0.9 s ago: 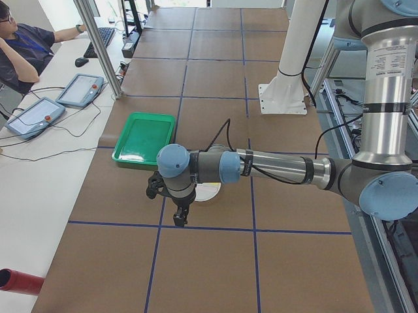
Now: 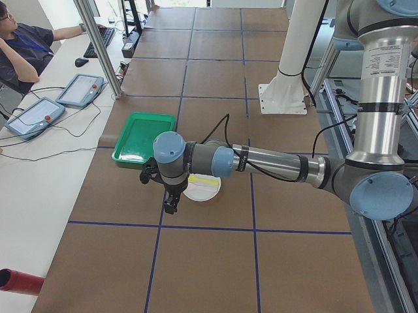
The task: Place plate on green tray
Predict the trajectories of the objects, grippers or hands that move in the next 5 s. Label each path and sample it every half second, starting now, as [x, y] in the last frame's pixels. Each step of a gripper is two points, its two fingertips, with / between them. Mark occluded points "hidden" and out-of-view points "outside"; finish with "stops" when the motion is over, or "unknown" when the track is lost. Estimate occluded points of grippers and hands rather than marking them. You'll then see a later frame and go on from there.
white plate with yellow spoon: [202, 183] [202, 183] [202, 183] [203, 182] [210, 175] [205, 160] [183, 135] [160, 126] [144, 130] [142, 135] [143, 136]
black robot gripper: [168, 213]/[174, 211] [179, 221]/[182, 218] [187, 218]/[190, 216] [194, 212]/[198, 210] [198, 195]/[201, 192] [190, 174]/[193, 171] [168, 147]/[170, 145] [146, 136]/[149, 133] [136, 138]/[139, 135] [137, 139]/[140, 137] [147, 149]/[150, 147]

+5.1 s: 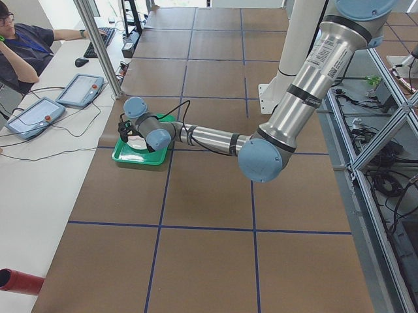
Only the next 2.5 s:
black robot gripper: [150, 152]/[153, 150] [155, 181]/[159, 179] [161, 210]/[165, 209] [165, 235]/[171, 234] stops

